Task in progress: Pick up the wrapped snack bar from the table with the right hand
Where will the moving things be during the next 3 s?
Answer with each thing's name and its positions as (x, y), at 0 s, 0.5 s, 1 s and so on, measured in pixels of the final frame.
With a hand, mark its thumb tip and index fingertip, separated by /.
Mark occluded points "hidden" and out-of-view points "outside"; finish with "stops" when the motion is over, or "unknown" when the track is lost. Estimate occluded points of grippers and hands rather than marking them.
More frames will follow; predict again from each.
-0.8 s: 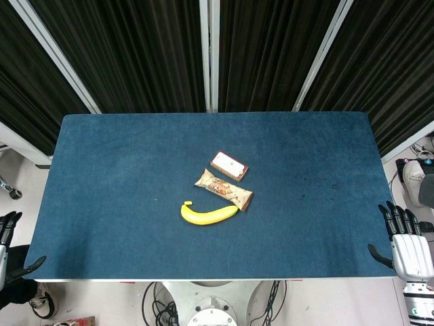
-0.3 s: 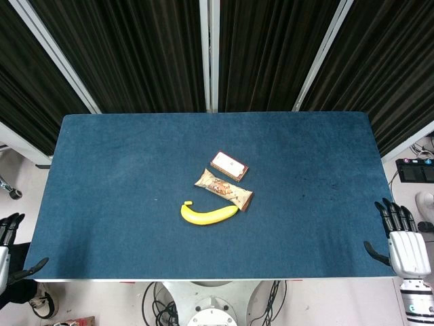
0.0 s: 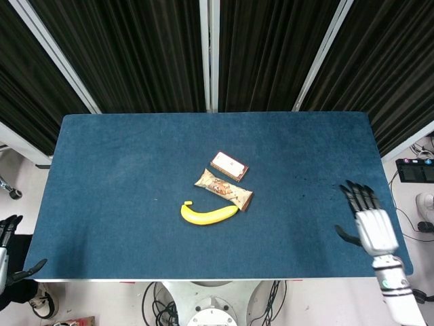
wrapped snack bar: (224, 190) (224, 190) (224, 190) (224, 190) (226, 188) (222, 181) (215, 158)
left robot hand: (46, 259)/(22, 216) (43, 261)/(18, 218) stops
right robot hand: (336, 225)/(340, 185) (254, 190)/(247, 149) (219, 199)/(214, 164) (219, 200)/(217, 171) (222, 195)/(218, 180) (221, 182)/(216, 171) (218, 160)/(212, 145)

